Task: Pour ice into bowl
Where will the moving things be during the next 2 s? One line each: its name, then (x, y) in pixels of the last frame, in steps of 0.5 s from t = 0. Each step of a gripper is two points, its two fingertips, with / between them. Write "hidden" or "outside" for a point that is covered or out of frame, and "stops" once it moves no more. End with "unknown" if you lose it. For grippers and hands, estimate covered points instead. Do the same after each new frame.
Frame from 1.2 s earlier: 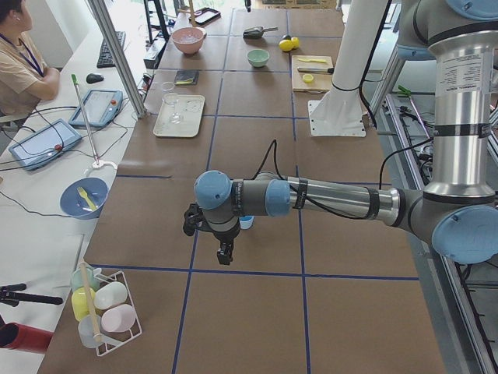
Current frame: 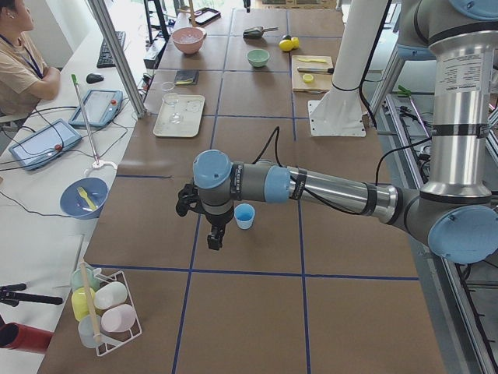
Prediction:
robot's left gripper: (219, 245)/(228, 219) (224, 249)/(232, 223) (224, 251)/(232, 224) (222, 254)/(230, 227) (217, 257)/(226, 231)

